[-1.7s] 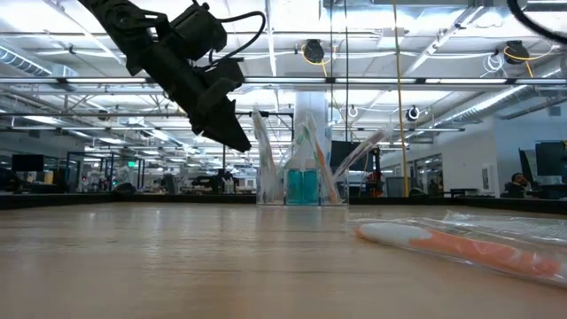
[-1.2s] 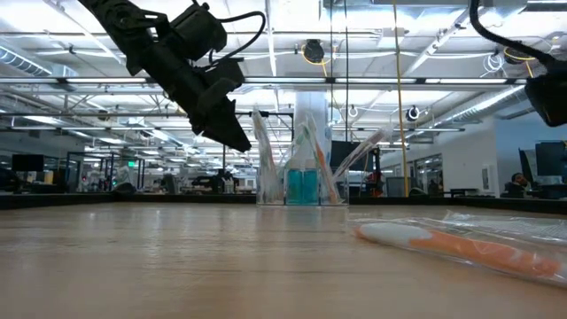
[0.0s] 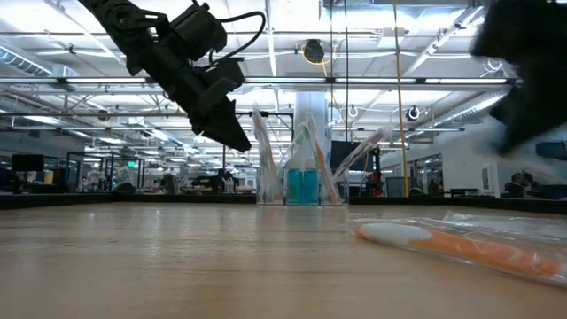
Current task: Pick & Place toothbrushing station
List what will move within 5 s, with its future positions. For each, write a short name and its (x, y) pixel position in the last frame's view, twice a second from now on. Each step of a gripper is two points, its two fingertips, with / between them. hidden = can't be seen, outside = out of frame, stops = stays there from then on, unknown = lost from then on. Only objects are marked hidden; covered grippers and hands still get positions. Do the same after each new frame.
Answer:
wrapped orange toothbrush: (483, 251) (483, 251) (483, 251) (483, 251) (483, 251) (483, 251) (483, 251) (483, 251) (483, 251) (481, 251) (463, 251)
wrapped blue toothbrush: (517, 159) (448, 150) (378, 141) (333, 147) (333, 158) (333, 161) (332, 161) (332, 161) (332, 161) (332, 161) hidden
robot's left gripper: (246, 149)/(249, 147) (246, 148)/(250, 146) (255, 139)/(260, 137) (258, 136)/(263, 133) (257, 137)/(262, 134) (257, 137)/(262, 134) (257, 137)/(262, 134) (267, 123)/(267, 118) (285, 27)/(272, 13) (453, 72)/(451, 58) (552, 258)/(549, 279)
robot's right gripper: (505, 160)/(504, 161) (333, 24)/(334, 24) (335, 71)/(336, 71) (329, 119)/(330, 119) (329, 123)/(334, 124) (329, 126)/(335, 126) (333, 114)/(342, 114) (392, 124)/(397, 128) (413, 155)/(420, 164) (438, 185)/(444, 197) (451, 197)/(458, 209)

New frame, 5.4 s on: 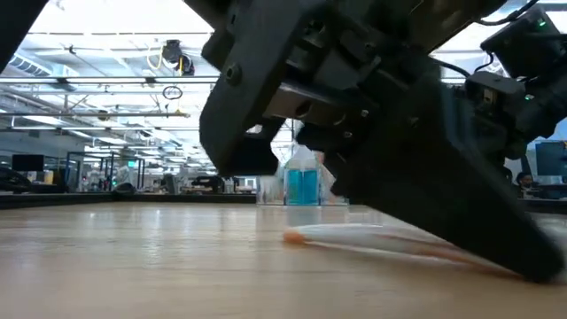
wrapped orange toothbrush: (421, 247) (365, 30) (321, 56) (291, 90) (264, 92) (260, 114) (273, 126) (281, 136) (280, 133) (280, 121) (292, 122)
robot's left gripper: (512, 260)/(510, 264) (390, 16)/(390, 16) (326, 40)/(327, 40) (309, 74)/(309, 74) (274, 66)/(274, 65) (270, 95)/(270, 95) (295, 125)/(295, 125) (294, 108)/(294, 108) (297, 117)/(298, 117) (293, 92)/(293, 92) (303, 102)/(303, 102)
robot's right gripper: (434, 170)/(438, 185) (437, 171)/(439, 186) (437, 172)/(439, 186) (438, 172)/(438, 185) (432, 169)/(433, 182) (430, 167)/(432, 181) (429, 165)/(430, 179) stops

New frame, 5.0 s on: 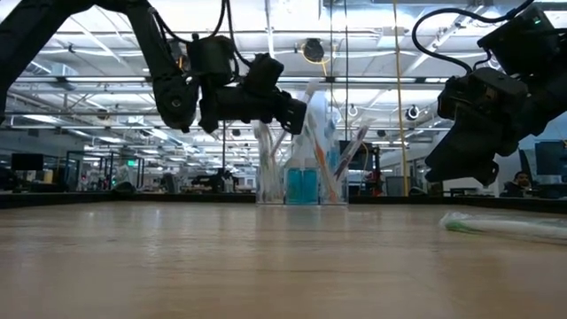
wrapped orange toothbrush: (292, 122) (287, 154) (280, 120) (287, 128) (292, 144) (282, 148) (273, 156) (267, 159) (263, 155) stops
wrapped blue toothbrush: (332, 161) (332, 161) (332, 161) (332, 161) (332, 161) (332, 161) (322, 161) (313, 161) (308, 161) stops
wrapped purple toothbrush: (348, 157) (348, 157) (348, 157) (348, 157) (348, 157) (346, 157) (337, 157) (329, 157) stops
clear organizer with mouthwash bottles: (302, 184) (302, 184) (302, 184) (302, 184) (302, 184) (299, 184) (289, 184) (280, 184) stops
robot's left gripper: (303, 102)/(303, 102) (296, 131)/(296, 131) (293, 94)/(293, 94) (301, 108)/(301, 108) (310, 120)/(310, 120) (296, 129)/(296, 129) (281, 146)/(282, 146) (273, 149)/(274, 150) (262, 117)/(273, 123) (234, 66)/(243, 64) (180, 68)/(186, 62)
robot's right gripper: (428, 164)/(429, 177) (428, 164)/(429, 177) (428, 164)/(429, 177) (428, 164)/(429, 177) (428, 164)/(429, 177) (428, 164)/(429, 177) (428, 164)/(429, 177) (428, 164)/(429, 177) (428, 164)/(429, 177) (404, 143)/(407, 154) (384, 34)/(378, 55)

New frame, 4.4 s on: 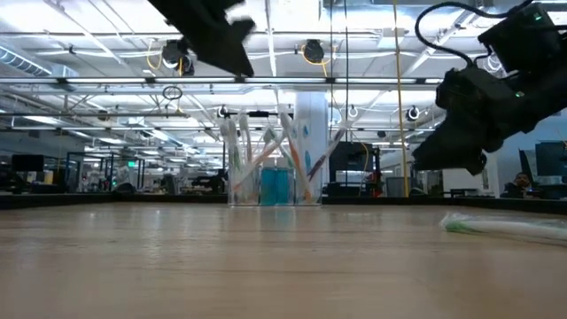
wrapped green toothbrush: (512, 227) (512, 227) (512, 227) (512, 227) (516, 231) (521, 234) (528, 237) (528, 237) (539, 246) (409, 145) (303, 75)
robot's left gripper: (243, 75)/(254, 77) (184, 62)/(190, 57) (182, 65)/(188, 58) (190, 79)/(197, 72) (200, 90)/(208, 85) stops
robot's right gripper: (416, 156)/(417, 167) (391, 51)/(386, 71) (401, 47)/(379, 57) outside outside outside outside outside/(564, 239) outside (344, 91)/(344, 91) (296, 53)/(296, 53)

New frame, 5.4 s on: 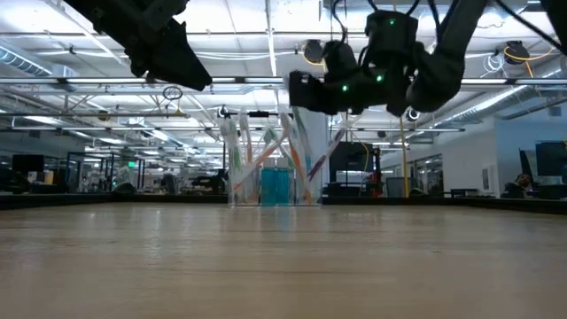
wrapped orange toothbrush: (263, 155) (263, 155) (263, 155) (263, 155) (263, 155) (263, 155) (263, 155) (263, 153) (262, 150) (255, 149) (240, 153)
wrapped green toothbrush: (298, 120) (295, 142) (295, 153) (293, 163) stops
robot's left gripper: (205, 87)/(212, 82) (205, 87)/(212, 81) (205, 87)/(212, 82) (205, 87)/(212, 82) (205, 88)/(212, 81) (222, 91)/(230, 88) (267, 122)/(277, 121) (267, 146)/(276, 147) (272, 146)/(272, 146) (253, 120)/(253, 120) (228, 134)/(228, 134)
robot's right gripper: (296, 98)/(296, 98) (291, 122)/(291, 122) (307, 129)/(307, 129) (310, 145)/(310, 145) (304, 143)/(309, 140) (306, 120)/(314, 110) (345, 77)/(354, 73) (351, 75)/(359, 72) stops

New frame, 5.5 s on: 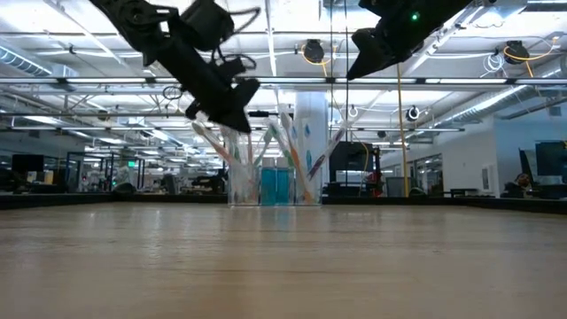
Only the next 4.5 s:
wrapped orange toothbrush: (225, 157) (225, 157) (225, 157) (225, 157) (234, 156) (242, 155) (245, 156) (245, 156) stops
robot's left gripper: (249, 132)/(250, 132) (229, 110)/(236, 107) (173, 112)/(186, 110) (168, 125)/(182, 125) (205, 124)/(212, 123) (225, 117)/(225, 117) (234, 145)/(234, 145) (239, 129)/(245, 127) (244, 142)/(253, 140) (247, 145)/(247, 145)

